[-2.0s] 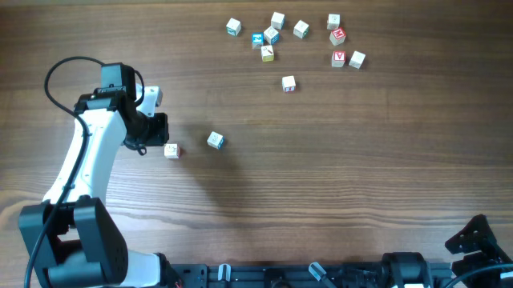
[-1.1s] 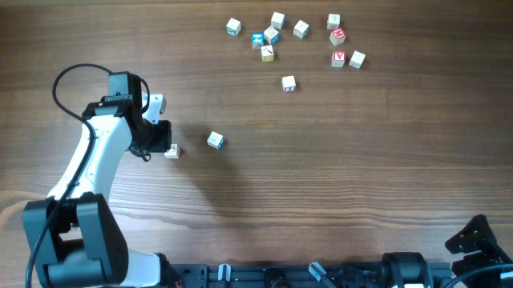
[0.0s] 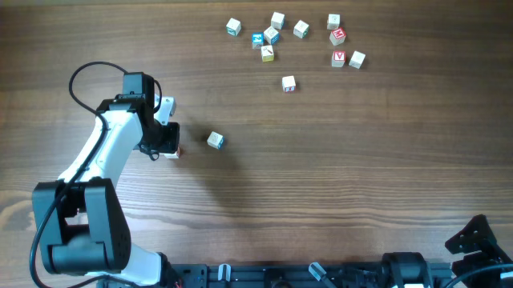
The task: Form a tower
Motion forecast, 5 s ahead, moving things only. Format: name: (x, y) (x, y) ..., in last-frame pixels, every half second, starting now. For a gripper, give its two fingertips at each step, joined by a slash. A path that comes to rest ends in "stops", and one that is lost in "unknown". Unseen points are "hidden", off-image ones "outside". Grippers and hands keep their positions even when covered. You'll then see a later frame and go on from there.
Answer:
robot's left gripper: (164, 145)/(176, 146) (164, 144)/(179, 145) (162, 138)/(182, 140) (167, 132)/(182, 131) (166, 130)/(187, 127) (169, 123)/(190, 118) (178, 131)/(193, 129) (157, 93)/(168, 92) (158, 140)/(164, 140) (164, 140)/(171, 141) (162, 145)/(179, 146)

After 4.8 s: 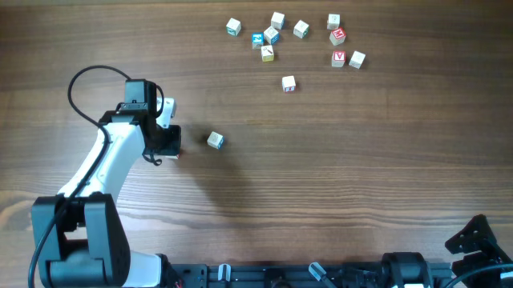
robot's left gripper: (164, 145)/(176, 145) (152, 141)/(188, 143) (179, 82)/(218, 91) (197, 134)/(229, 144) (201, 132)/(227, 141) (208, 134)/(214, 136) (166, 114)/(177, 117) (155, 141)/(164, 140) (159, 142)/(167, 142) stops

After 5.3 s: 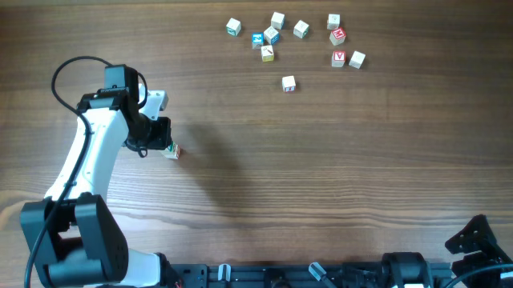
robot's left gripper: (160, 141)/(168, 142) (162, 141)/(170, 141) (161, 142)/(169, 142) (158, 142)/(174, 143) (152, 139)/(187, 141) (156, 145)/(190, 147) (150, 147)/(184, 149) (157, 148)/(182, 150) (160, 148)/(178, 150) (164, 149)/(175, 149) (160, 149)/(179, 150)

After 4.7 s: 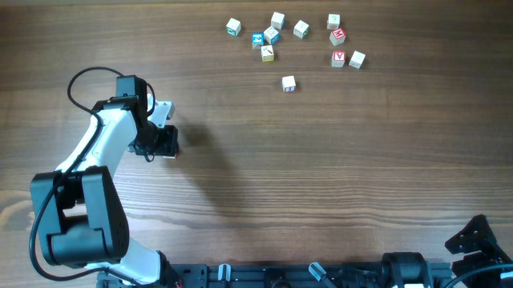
robot's left gripper: (162, 149)/(177, 150) (159, 149)/(180, 150) (155, 149)/(184, 150) (149, 142)/(184, 145) (152, 145)/(179, 148) (155, 145)/(173, 147) (153, 145)/(179, 147) (154, 142)/(182, 144) (157, 145)/(184, 148) (161, 148)/(179, 149) (163, 149)/(173, 149)

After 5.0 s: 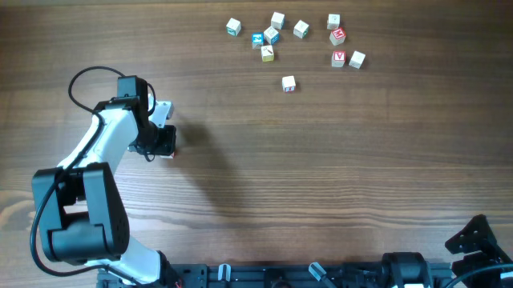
robot's left gripper: (163, 149)/(173, 149) (160, 150)/(176, 151) (160, 150)/(177, 152) (151, 149)/(183, 152) (134, 130)/(172, 126) (139, 142)/(139, 142) (139, 149)/(139, 149) (140, 149)/(141, 148) (139, 143)/(139, 143) (149, 149)/(149, 149) (146, 143)/(146, 143)

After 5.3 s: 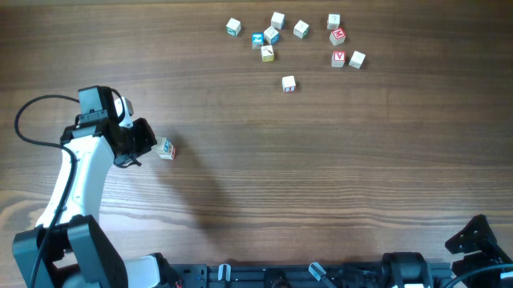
robot's left gripper: (150, 142)/(150, 142) (146, 142)/(147, 141) (122, 114)/(122, 114) (128, 162)/(129, 161) (126, 215)/(172, 209) (136, 154)/(185, 168) (161, 142)/(206, 160) (157, 142)/(202, 156) (162, 149)/(204, 162) stops
robot's right gripper: (481, 217)/outside (481, 217)/outside (481, 217)/outside (481, 217)/outside (481, 217)/outside (481, 217)/outside (481, 217)/outside (481, 217)/outside (481, 217)/outside (485, 206)/outside (409, 135)/(450, 138)

